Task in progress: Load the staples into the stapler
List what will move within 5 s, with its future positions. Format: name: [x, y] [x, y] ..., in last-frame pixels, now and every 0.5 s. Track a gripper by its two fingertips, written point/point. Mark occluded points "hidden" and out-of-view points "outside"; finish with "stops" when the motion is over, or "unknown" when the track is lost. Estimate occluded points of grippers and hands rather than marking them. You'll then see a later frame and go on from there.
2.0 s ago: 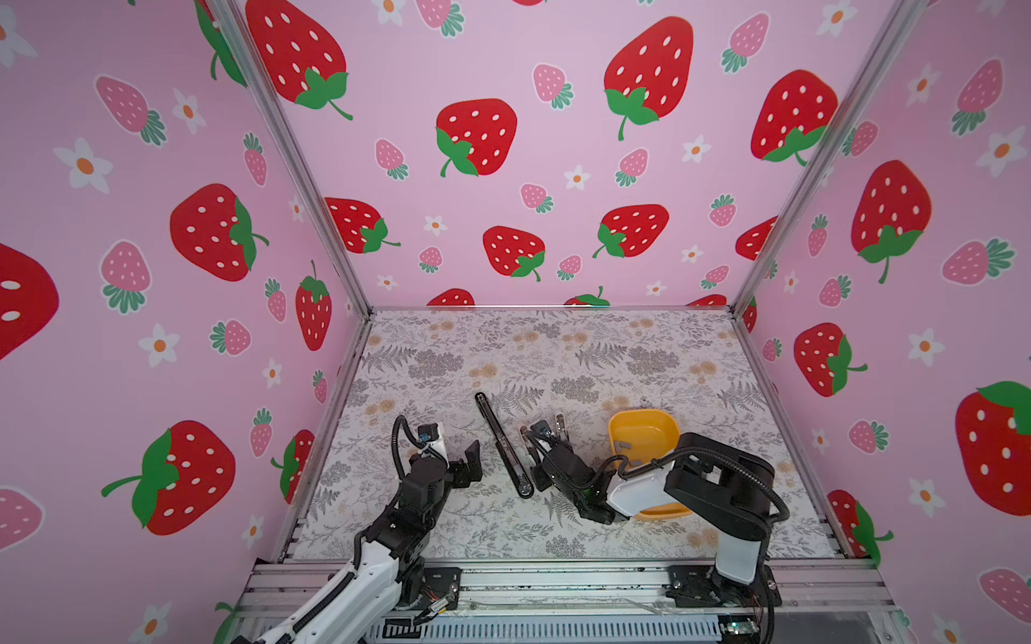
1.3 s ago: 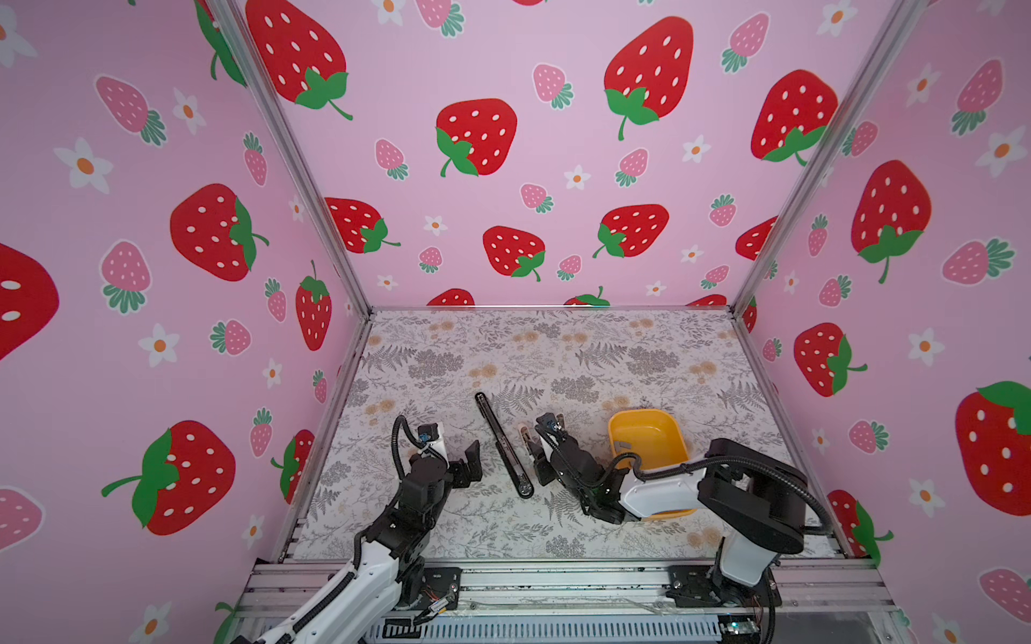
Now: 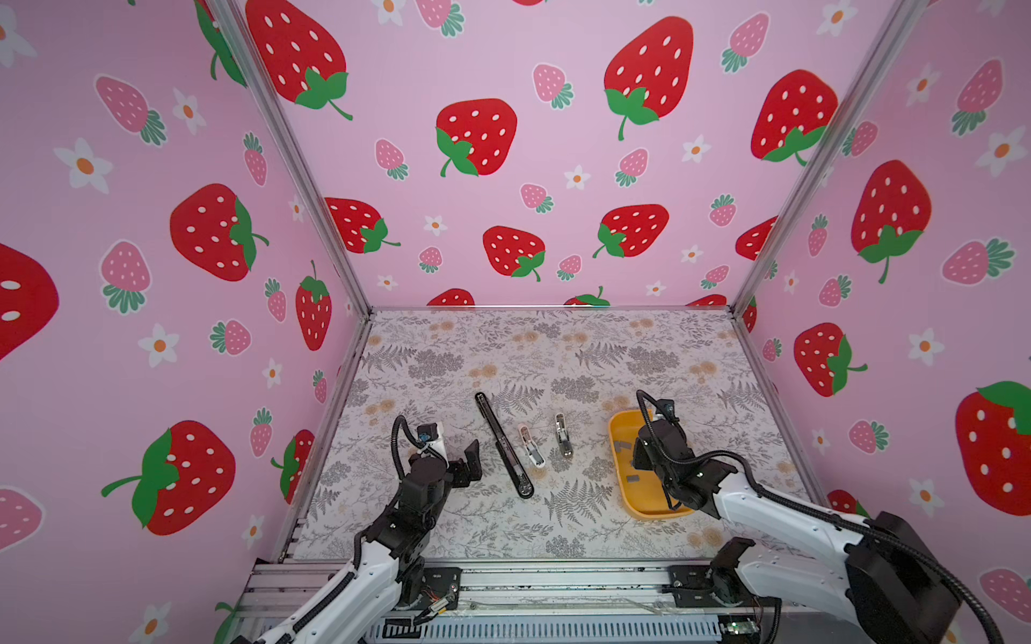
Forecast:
right gripper: [635, 448]/[643, 444] [627, 447]/[634, 444] [620, 446]/[627, 444] [620, 445]/[626, 444] [620, 445]/[625, 443] [621, 444]/[626, 442] [624, 437]/[629, 436] [628, 425]/[633, 423] [605, 423]/[610, 422] [580, 423]/[585, 422] [560, 424]/[565, 422]

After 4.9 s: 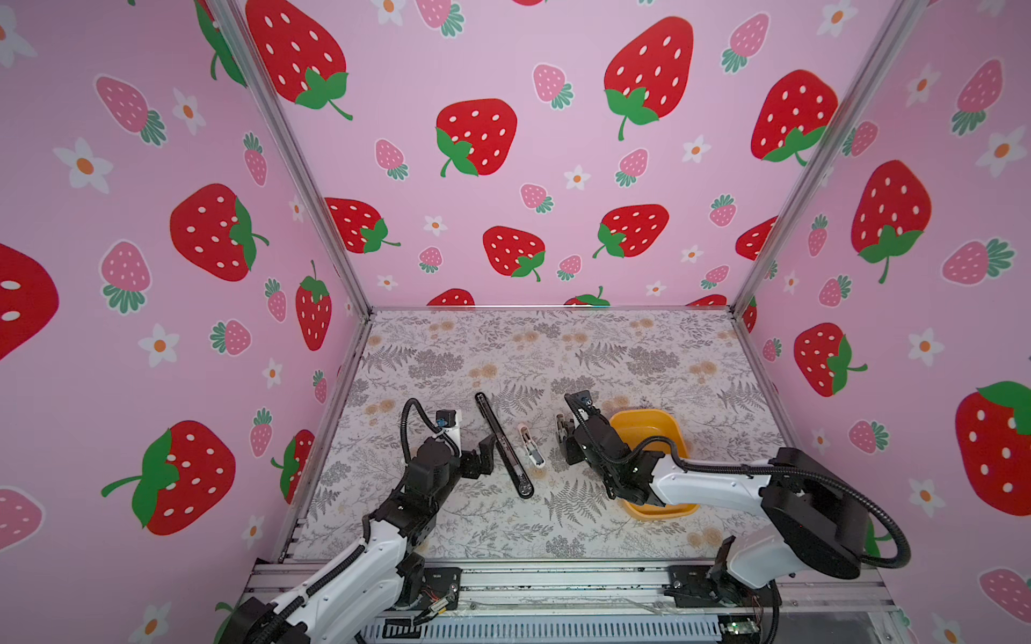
right gripper: [561, 423]/[565, 422] [560, 426]/[565, 425] [559, 429]/[564, 427] [559, 431]/[564, 430] [559, 433]/[564, 431] [559, 435]/[564, 433] [559, 436]/[564, 434] [559, 436]/[564, 435] [559, 440]/[564, 438] stops

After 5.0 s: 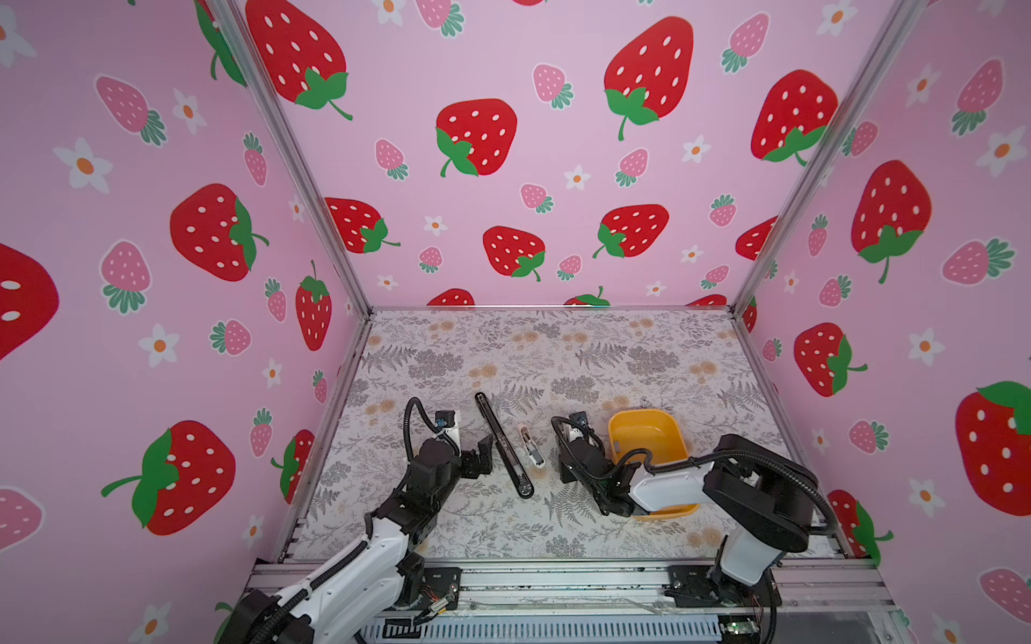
left gripper: [459, 428]/[493, 435] [459, 428]/[493, 435] [459, 430]/[493, 436] [461, 430]/[493, 438] [459, 430]/[492, 437] [459, 430]/[491, 436] [459, 430]/[491, 436] [457, 430]/[489, 436] [454, 429]/[486, 433] [450, 427]/[480, 429] [446, 436]/[464, 435]
right gripper: [561, 446]/[565, 444] [561, 446]/[565, 444] [564, 444]/[570, 443] [551, 454]/[565, 448] [531, 486]/[551, 476] [522, 494]/[543, 483] [515, 491]/[536, 481] [514, 484]/[529, 478] [514, 483]/[527, 477] [514, 484]/[527, 477] [522, 490]/[534, 482]

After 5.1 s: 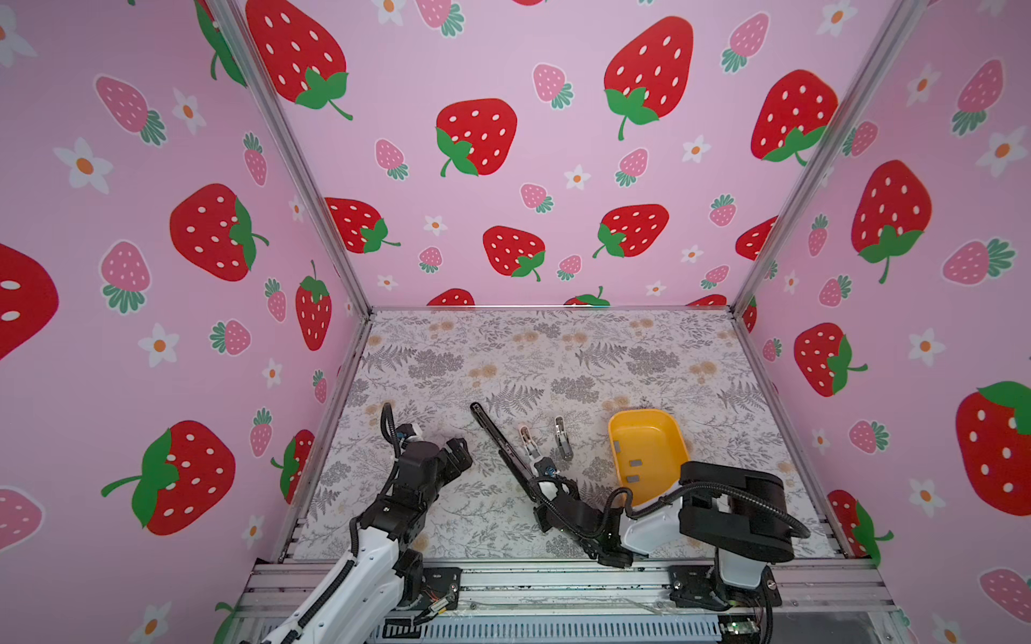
black stapler: [504, 454] [498, 460] [495, 468] [493, 467] [493, 464] [496, 467] [506, 477] [518, 486] [522, 491] stops
left gripper: [445, 438]/[461, 436] [454, 435]/[472, 435] [465, 428]/[486, 432] [467, 419]/[488, 422] [467, 412]/[488, 410] [474, 412]/[496, 409] [492, 423]/[511, 424] [511, 442]/[527, 445] [522, 459]/[536, 463] [530, 473]/[543, 480] [522, 470]/[543, 475]

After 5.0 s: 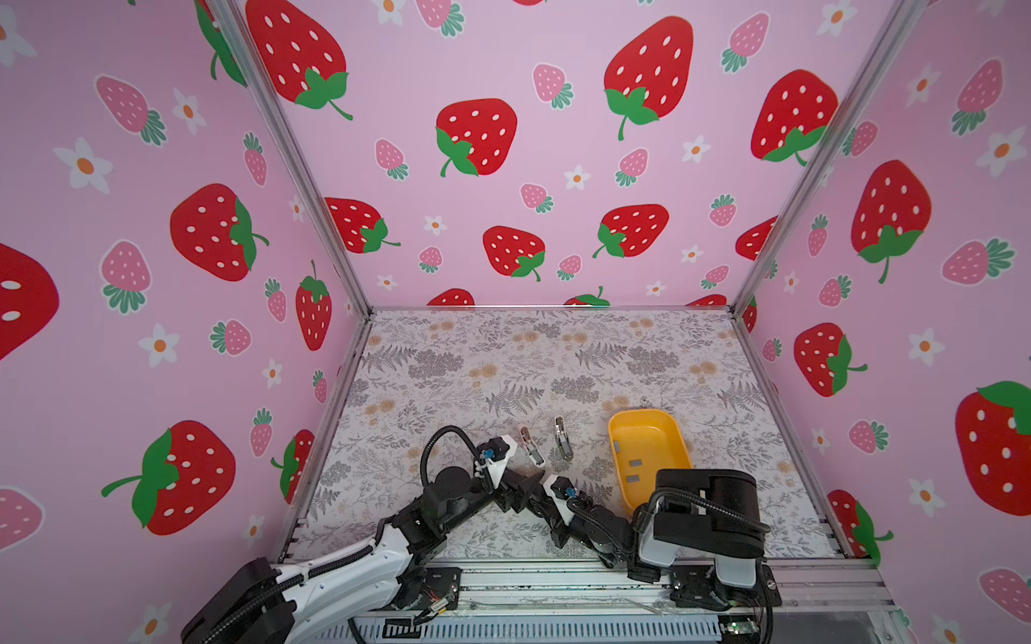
black stapler: [525, 494] [528, 492] [525, 491] [524, 491] [523, 491] [521, 492] [518, 492] [514, 492] [507, 487] [494, 469] [487, 443]
left gripper: [522, 470]/[543, 475] [499, 460]/[525, 460] [492, 458]/[519, 459] [497, 462]/[521, 464] [497, 461]/[521, 462] [496, 460]/[520, 460] [486, 456]/[510, 456] [463, 445]/[489, 444] [446, 437]/[474, 436] [435, 437]/[466, 436] [423, 440]/[456, 437]
right gripper: [533, 506]/[544, 496] [538, 503]/[549, 493] [531, 498]/[543, 488] [530, 495]/[541, 486] [529, 495]/[541, 485] [528, 497]/[539, 488] [525, 500]/[536, 490] [521, 502]/[532, 493] [512, 499]/[524, 491] [492, 484]/[505, 479] [481, 460]/[494, 457]

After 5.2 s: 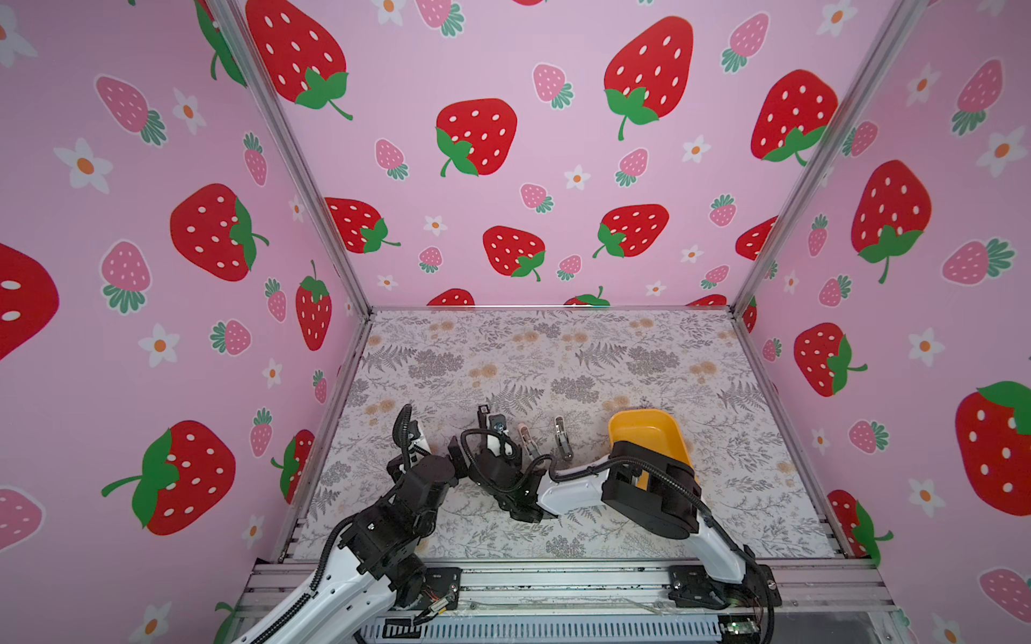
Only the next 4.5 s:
small pink stapler: [533, 448] [533, 448] [533, 448] [533, 448] [533, 448] [535, 450] [539, 457] [542, 463] [544, 468] [544, 473]
left gripper: [419, 441]/[453, 438] [420, 441]/[454, 438] [421, 441]/[455, 439] [422, 441]/[456, 440] [423, 441]/[457, 440] [435, 440]/[468, 442] [465, 442]/[495, 448] [495, 448]/[521, 455] [514, 452]/[535, 457] [525, 454]/[541, 457]
right gripper: [480, 451]/[493, 448] [502, 446]/[522, 441] [522, 451]/[544, 444] [532, 463]/[549, 456] [532, 461]/[545, 454] [534, 461]/[545, 455] [539, 469]/[550, 462] [542, 477]/[553, 470] [543, 482]/[554, 475] [543, 486]/[554, 478]

